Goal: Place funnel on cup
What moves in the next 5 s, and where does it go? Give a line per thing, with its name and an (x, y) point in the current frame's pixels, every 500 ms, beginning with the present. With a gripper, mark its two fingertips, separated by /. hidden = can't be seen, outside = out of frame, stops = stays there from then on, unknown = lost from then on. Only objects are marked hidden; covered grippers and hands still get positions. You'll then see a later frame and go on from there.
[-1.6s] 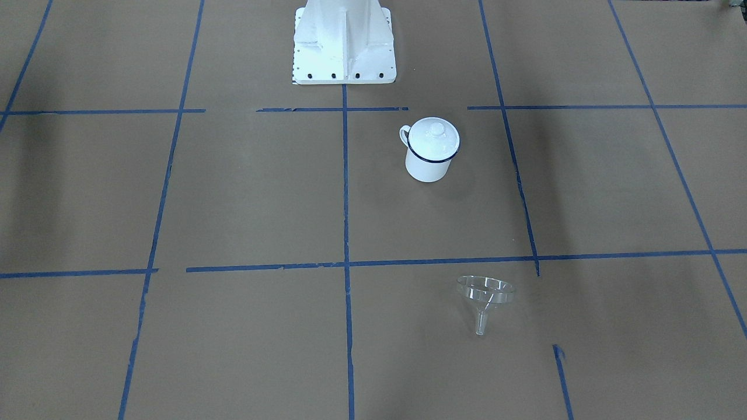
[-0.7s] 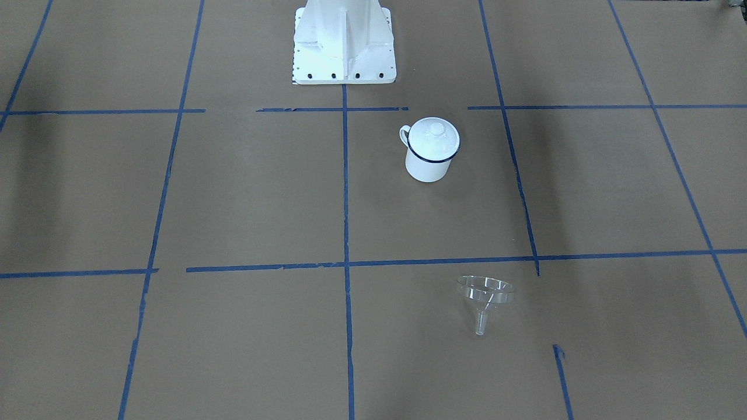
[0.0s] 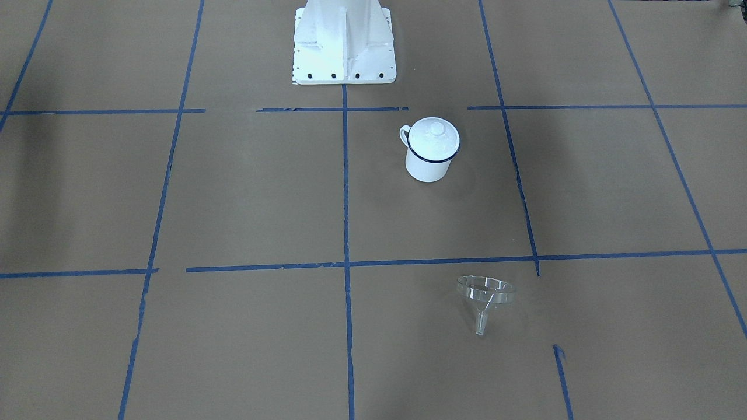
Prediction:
white round lid: (434, 138) (434, 138) (434, 138) (434, 138) (434, 138) (434, 138) (434, 138) (436, 136) (438, 133) (454, 137) (486, 147)
robot's left gripper: outside (672, 149)/(623, 146) (545, 138)/(500, 139) (499, 132)/(454, 132) (471, 129)/(429, 131) (465, 127)/(424, 130) (459, 132)/(422, 135) (453, 132)/(422, 135) (445, 132)/(430, 133) (468, 122)/(452, 123) (511, 131)/(494, 131)

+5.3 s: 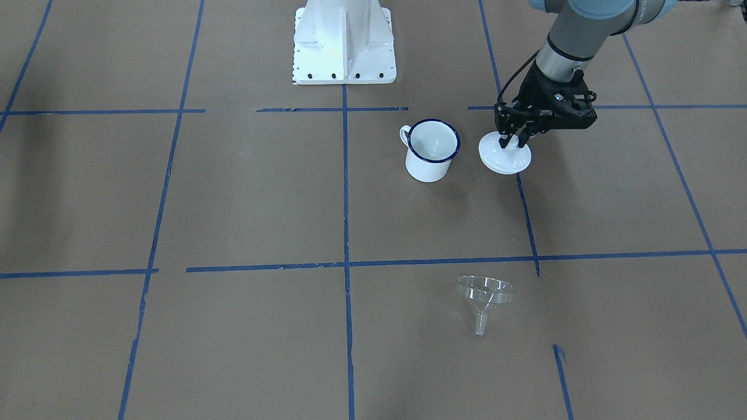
white round lid: (505, 153) (504, 165) (501, 173) (496, 175) stops
clear funnel: (484, 297) (484, 297) (484, 297) (484, 297) (484, 297) (484, 297) (484, 297) (484, 297) (484, 297) (495, 292) (509, 286)
robot's left gripper: (517, 146)/(502, 146) (518, 164)/(504, 165) (508, 166)/(494, 167) (517, 161)/(482, 163) (545, 167)/(506, 172) (533, 211)/(506, 232) (499, 249)/(481, 276) (485, 259)/(466, 285) (486, 277)/(467, 303) (487, 291)/(474, 311) (490, 304)/(489, 305)

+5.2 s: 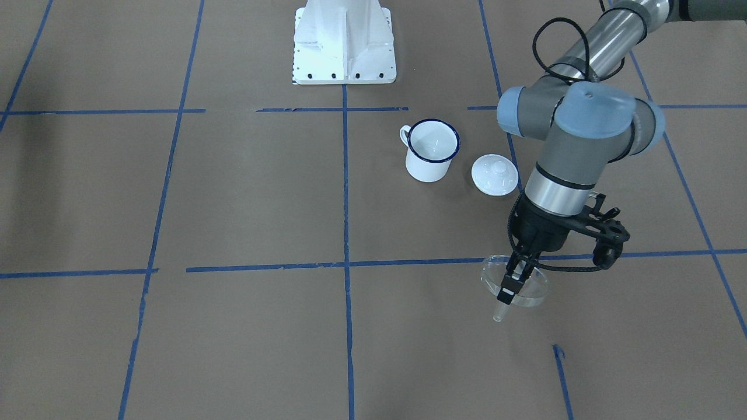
clear funnel: (514, 284) (513, 223) (512, 163) (484, 129) (457, 122) (448, 129) (439, 136) stops
robot's left gripper: (502, 300)/(501, 301) (530, 243)/(529, 244) (506, 171)/(505, 172) (449, 132)/(447, 133) (425, 120)/(424, 121) (413, 127)/(412, 127) (414, 138)/(409, 139) (428, 133)/(397, 144) (469, 139)/(424, 150) (592, 159)/(541, 168) outside/(706, 175)

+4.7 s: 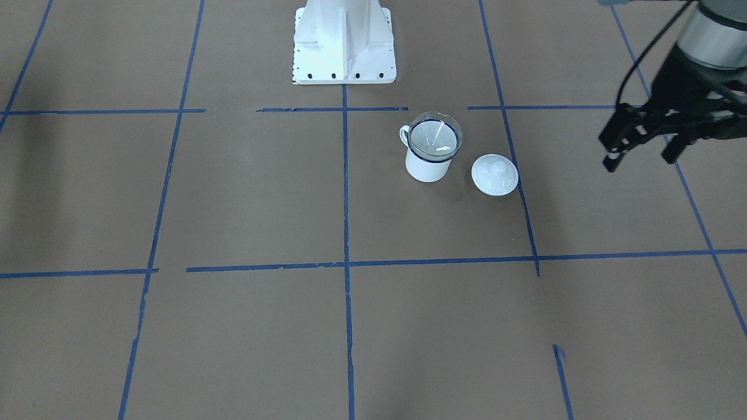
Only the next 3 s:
robot's left gripper: (664, 163)/(610, 170) outside outside outside outside stops

